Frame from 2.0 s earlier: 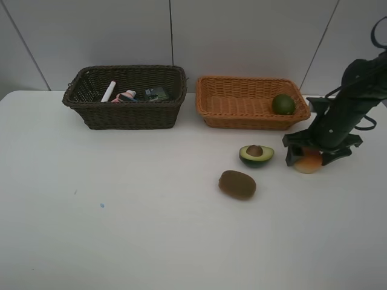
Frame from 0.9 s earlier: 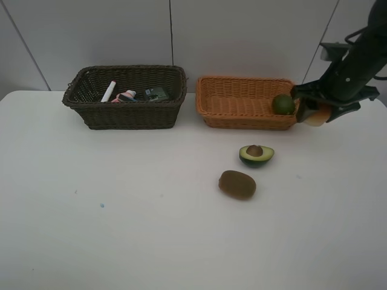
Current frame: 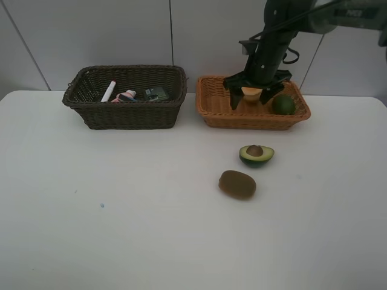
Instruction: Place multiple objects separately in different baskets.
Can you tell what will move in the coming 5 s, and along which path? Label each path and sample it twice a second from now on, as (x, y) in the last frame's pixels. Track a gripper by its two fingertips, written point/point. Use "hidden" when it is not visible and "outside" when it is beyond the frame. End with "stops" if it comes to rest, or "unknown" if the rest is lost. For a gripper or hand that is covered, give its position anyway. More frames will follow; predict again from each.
orange peach-like fruit: (252, 92) (263, 93) (263, 93) (263, 93) hidden hidden hidden (263, 93) stops
avocado half: (256, 155) (256, 155) (256, 155) (256, 155) (256, 155) (256, 155) (256, 155) (257, 156) (258, 157) (259, 152) (252, 111)
black robot gripper: (234, 109)/(262, 103) (249, 93)/(281, 88) (265, 138)/(301, 129) (243, 150)/(276, 140) (240, 155)/(271, 142) (238, 160)/(267, 145) (239, 165)/(267, 149) (241, 170)/(268, 154) (247, 169)/(267, 157) (248, 163)/(267, 151) (240, 120)/(261, 109)

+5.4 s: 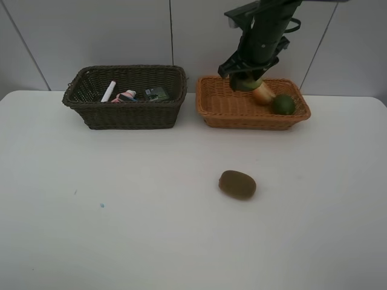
avocado half: (247, 82) (221, 103) (213, 99) stops
brown kiwi: (237, 184) (237, 184) (237, 184) (237, 184) (237, 184) (237, 184) (237, 185) (237, 189) (238, 175) (243, 105) (256, 94)
black robot gripper: (234, 90)/(256, 80) (227, 96)/(253, 84) (237, 98)/(266, 83) (241, 145)/(264, 129) (234, 189)/(249, 167) (224, 189)/(244, 170) (223, 204)/(242, 182) (220, 210)/(240, 188) (220, 191)/(240, 173) (224, 117)/(244, 103) (241, 96)/(263, 88)

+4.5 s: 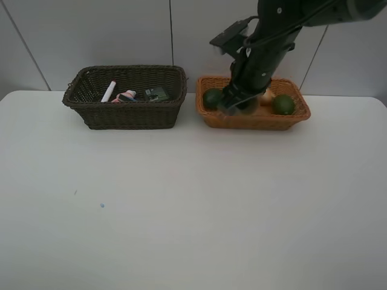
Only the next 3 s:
brown kiwi: (243, 102) (256, 95) (262, 102) (265, 106) stops
black robot gripper: (224, 114)/(244, 100) (242, 96)/(264, 88) (270, 82)/(300, 79) (286, 75)/(320, 74) outside outside outside

